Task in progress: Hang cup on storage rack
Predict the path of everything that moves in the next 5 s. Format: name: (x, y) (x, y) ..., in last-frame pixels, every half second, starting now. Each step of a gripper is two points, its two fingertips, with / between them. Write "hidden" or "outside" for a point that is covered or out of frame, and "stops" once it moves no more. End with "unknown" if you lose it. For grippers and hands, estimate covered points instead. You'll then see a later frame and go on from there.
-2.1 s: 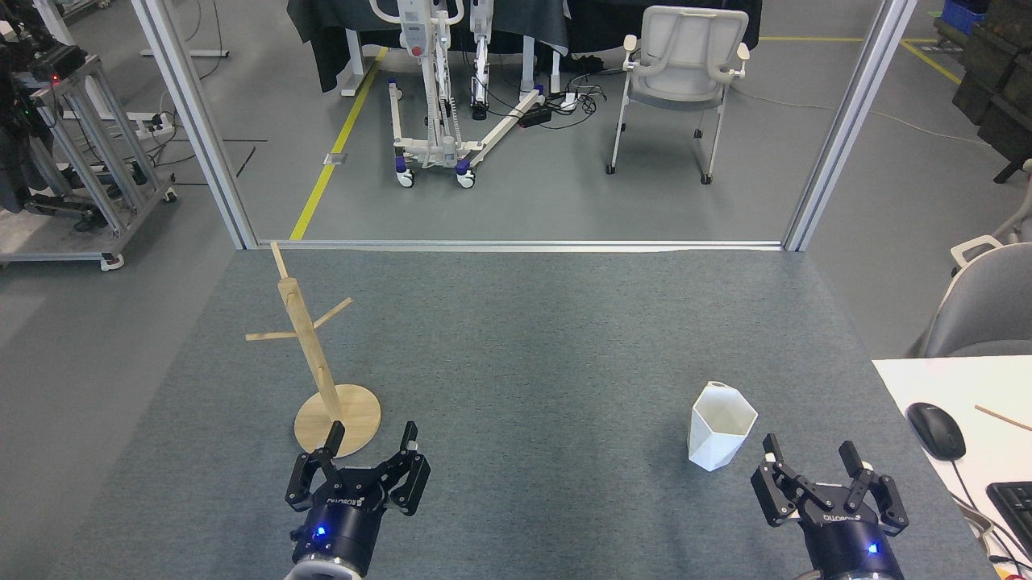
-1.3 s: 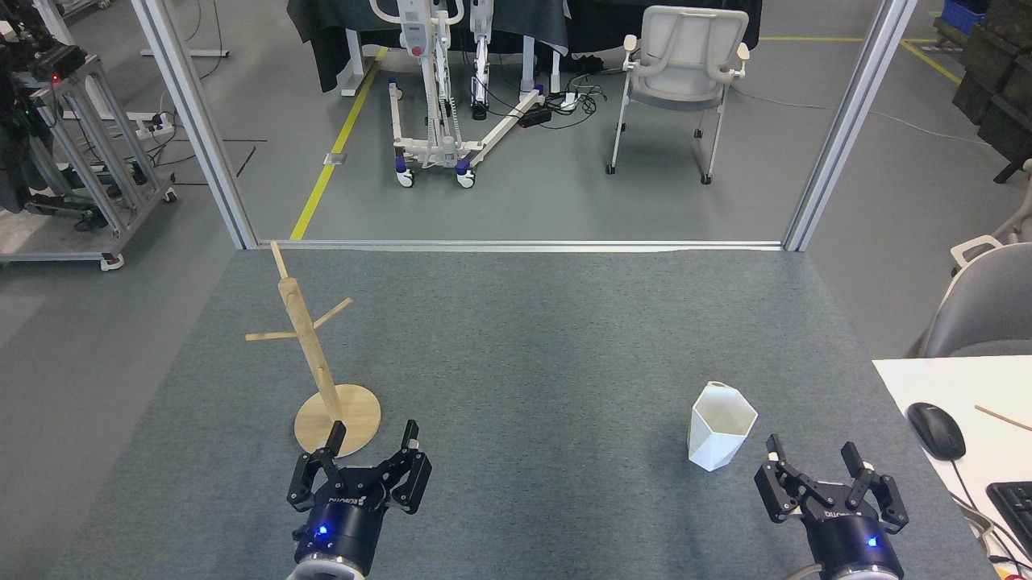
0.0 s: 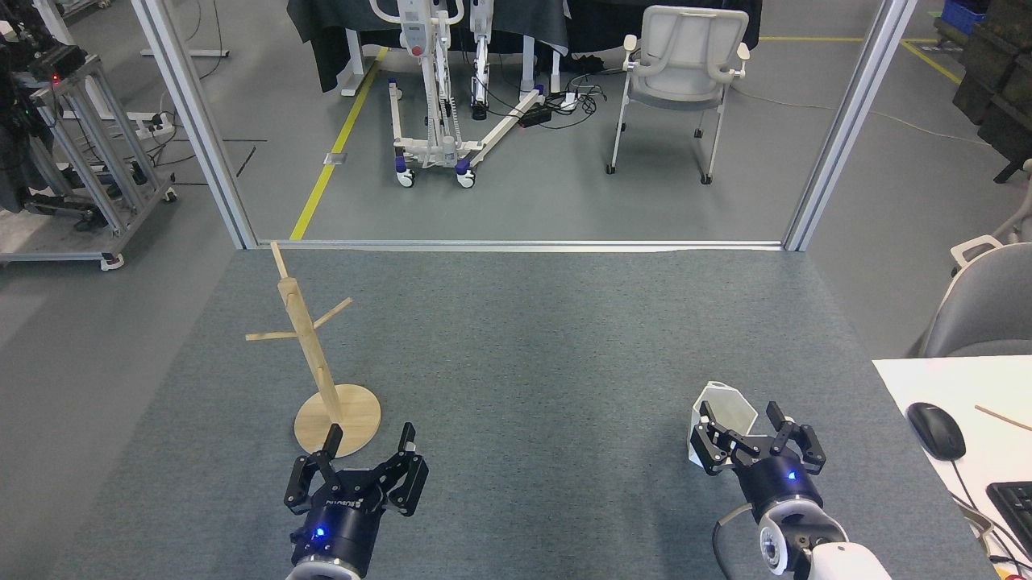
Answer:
robot's right gripper: (771, 407)/(709, 408) (765, 408)/(704, 408) (764, 394)/(703, 395) (762, 400)/(701, 401) (760, 408)/(700, 409) (762, 405)/(702, 406) (756, 389)/(696, 391) (772, 459)/(710, 459) (775, 443)/(715, 441) (758, 432)/(699, 430) (743, 425)/(685, 424)

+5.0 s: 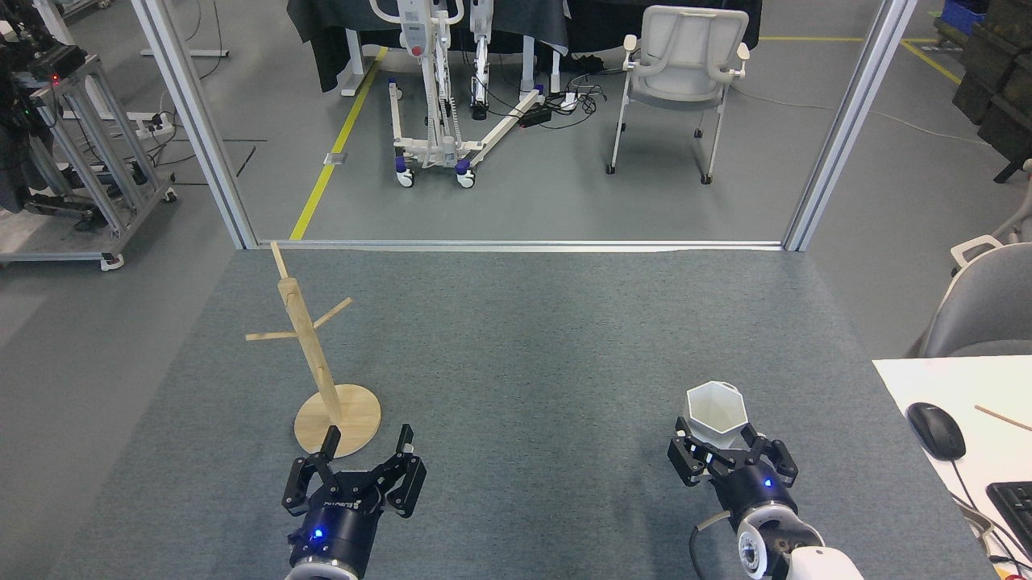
white hexagonal cup: (713, 422) (713, 422) (710, 419) (689, 400) (649, 340) (569, 293) (521, 275) (510, 283) (500, 300) (498, 318) (497, 323)
robot's left gripper: (339, 427)/(405, 425) (340, 427)/(405, 425) (340, 428)/(406, 426) (339, 425)/(405, 424) (349, 409)/(415, 412) (402, 401)/(464, 412) (460, 404)/(524, 405) (484, 359)/(551, 367) (497, 358)/(563, 372) (463, 349)/(529, 355) (462, 351)/(527, 357)
robot's right gripper: (743, 425)/(685, 424) (740, 416)/(682, 414) (717, 405)/(699, 404) (685, 385)/(678, 389) (651, 324)/(649, 325) (552, 269)/(549, 272) (509, 253)/(505, 256) (510, 263)/(506, 265) (493, 275)/(489, 277) (492, 300)/(488, 303) (492, 304)/(489, 306)

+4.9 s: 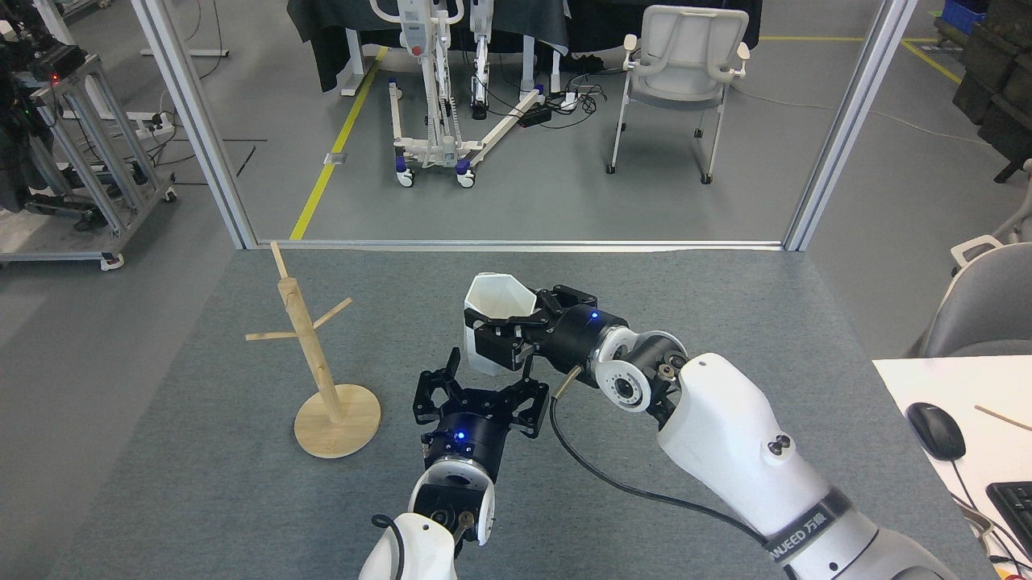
white hexagonal cup: (497, 322) (498, 325) (500, 327) (495, 324) (493, 325) (510, 329) (515, 329) (513, 333) (469, 350) (382, 386) (317, 422)
robot's left gripper: (462, 350)/(527, 356) (465, 329)/(528, 336) (481, 326)/(515, 330) (496, 325)/(512, 327) (503, 330)/(518, 333) (520, 332)/(529, 334) (524, 335)/(531, 337) (522, 339)/(529, 341) (480, 345)/(483, 346) (390, 377)/(395, 377) (316, 420)/(321, 420)
robot's right gripper: (493, 304)/(489, 306) (488, 317)/(484, 319) (521, 317)/(471, 337) (516, 318)/(464, 344) (517, 316)/(466, 342) (533, 297)/(484, 325) (538, 255)/(491, 287) (703, 254)/(652, 259) (785, 364)/(717, 363) (802, 376)/(732, 373) (857, 415)/(782, 404)

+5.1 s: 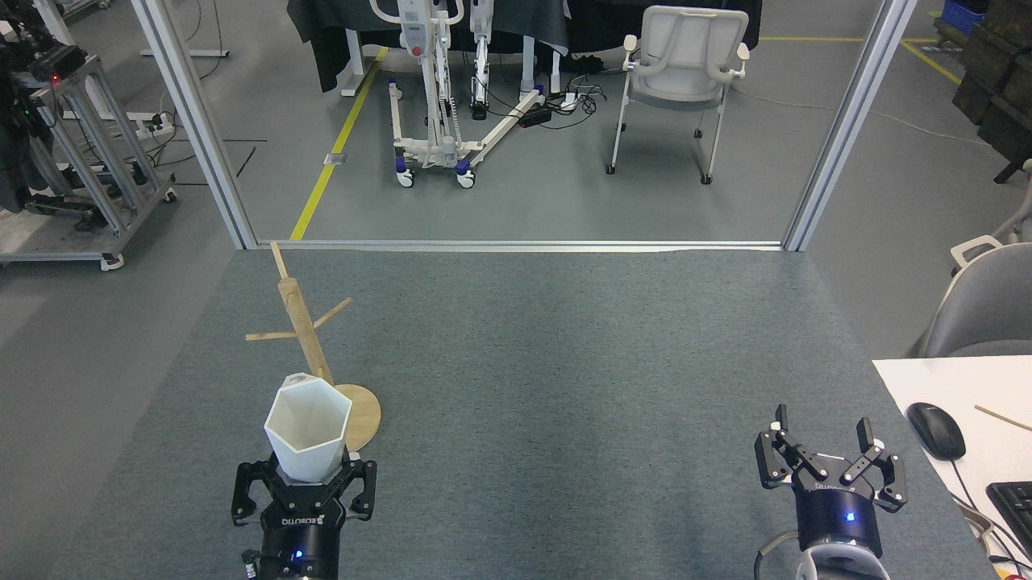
white hexagonal cup: (308, 427) (266, 401) (253, 386) (251, 374) (255, 367) (260, 364) (264, 363) (272, 371) stops
robot's left gripper: (310, 425)/(316, 425) (264, 405)/(273, 404) (244, 391)/(253, 390) (250, 381)/(258, 380) (253, 372)/(261, 372) (259, 371)/(268, 371) (225, 377)/(298, 374) (229, 376)/(304, 374) (203, 393)/(283, 383) (289, 353)/(368, 359) (407, 353)/(473, 360)
robot's right gripper: (863, 423)/(788, 411) (866, 427)/(791, 414) (865, 422)/(790, 408) (864, 420)/(788, 406) (857, 419)/(783, 407) (857, 419)/(782, 407) (855, 422)/(781, 410) (842, 423)/(769, 412) (843, 400)/(770, 387) (819, 401)/(749, 388) (827, 383)/(756, 369)

